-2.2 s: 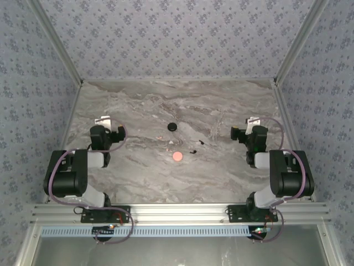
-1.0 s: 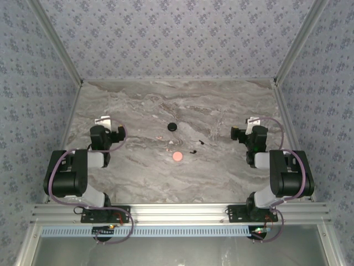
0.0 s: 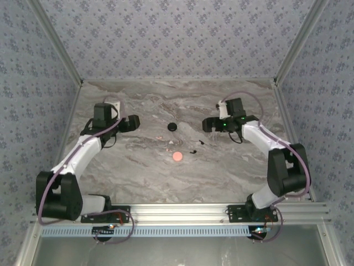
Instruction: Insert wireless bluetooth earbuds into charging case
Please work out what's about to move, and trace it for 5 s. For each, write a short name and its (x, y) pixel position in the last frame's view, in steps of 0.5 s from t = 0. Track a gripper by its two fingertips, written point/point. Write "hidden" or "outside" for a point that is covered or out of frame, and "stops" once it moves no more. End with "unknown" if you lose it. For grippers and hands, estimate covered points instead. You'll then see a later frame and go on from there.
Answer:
robot's left gripper: (121, 122)/(137, 119) (151, 118)/(158, 118) (162, 120)/(166, 120) (164, 123)/(167, 123) (164, 126)/(167, 126) (165, 131)/(168, 131) (160, 127)/(165, 127) (162, 128)/(168, 125) (165, 130)/(171, 127) (168, 130)/(174, 127) (169, 129)/(174, 126)
robot's right gripper: (205, 126)/(222, 124) (182, 130)/(188, 129) (179, 131)/(181, 131) (176, 130)/(178, 131) (175, 127)/(178, 128) (178, 125)/(180, 125) (181, 126)/(185, 126) (175, 122)/(179, 122) (175, 124)/(178, 125) stops

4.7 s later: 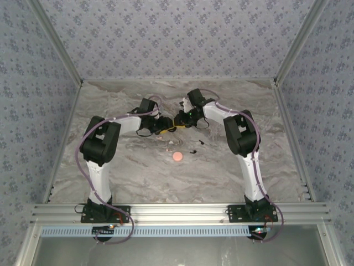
black round charging case: (172, 127) (172, 127) (172, 127) (173, 127) (174, 124) (176, 110) (178, 108) stops
robot's left gripper: (168, 130)/(174, 127) (169, 128)/(174, 126) (170, 127)/(174, 125) (171, 126)/(174, 124) (171, 124)/(173, 123) (174, 110)/(175, 109) (176, 106)/(177, 106) (178, 109)/(179, 109) stops
robot's right gripper: (174, 125)/(177, 126) (175, 125)/(177, 126) (175, 125)/(178, 126) (176, 125)/(179, 126) (181, 123)/(186, 124) (189, 108)/(193, 109) (183, 110)/(185, 110) (181, 110)/(183, 110) (182, 110)/(183, 109) (182, 106)/(183, 106) (181, 106)/(182, 106)

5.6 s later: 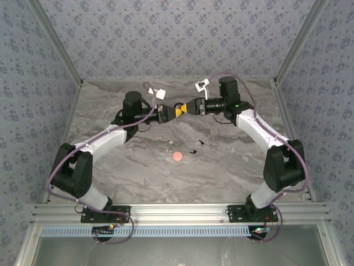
robot's left gripper: (179, 110)/(181, 111) (178, 112)/(180, 115) (180, 112)/(182, 116) stops
robot's right gripper: (182, 108)/(184, 107) (183, 114)/(188, 111) (183, 116)/(188, 113) (185, 113)/(191, 110) (186, 111)/(191, 108) (186, 112)/(191, 110) (190, 108)/(195, 107) (189, 109)/(193, 108) (184, 112)/(188, 111) (183, 113)/(186, 112) (181, 115)/(183, 114)

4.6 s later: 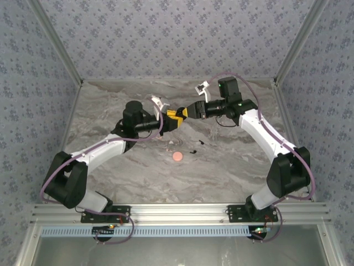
robot's left gripper: (181, 116)/(183, 119) (182, 115)/(183, 118) (182, 116)/(183, 119) (184, 119)/(185, 122) (185, 118)/(186, 121) (186, 119)/(186, 122) stops
robot's right gripper: (183, 113)/(186, 112) (181, 115)/(183, 114) (182, 115)/(185, 114) (184, 115)/(188, 114) (186, 116)/(192, 113) (185, 122)/(189, 118) (185, 120)/(187, 118) (186, 120)/(187, 119) (187, 121)/(188, 120) (188, 120)/(190, 118) (188, 119)/(191, 117)

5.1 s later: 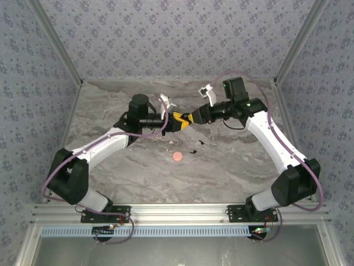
black round charging case: (186, 118) (186, 117) (185, 116) (182, 117) (180, 118) stops
black earbud: (201, 142) (201, 142) (201, 142) (201, 142) (201, 142) hidden hidden hidden hidden (203, 132) (204, 132)
robot's left gripper: (187, 120)/(188, 122) (187, 120)/(188, 122) (185, 120)/(186, 122) (183, 120)/(184, 122) (180, 120)/(182, 122) stops
robot's right gripper: (189, 117)/(193, 115) (192, 114)/(197, 111) (202, 111)/(210, 110) (202, 129)/(209, 129) (196, 141)/(199, 140) (196, 146)/(198, 146) (200, 146)/(203, 145) (204, 145)/(207, 144) (205, 136)/(211, 135) (203, 130)/(206, 130) (198, 129)/(201, 129)

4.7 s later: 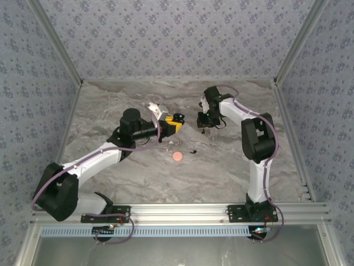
robot's right gripper: (200, 127)/(202, 127) (200, 129)/(202, 129) (203, 130)/(206, 130) (207, 132)/(209, 132) (209, 127)/(210, 127) (209, 131)/(210, 131) (211, 135)/(213, 134) (210, 139)/(211, 138) (205, 138)/(210, 137) stops

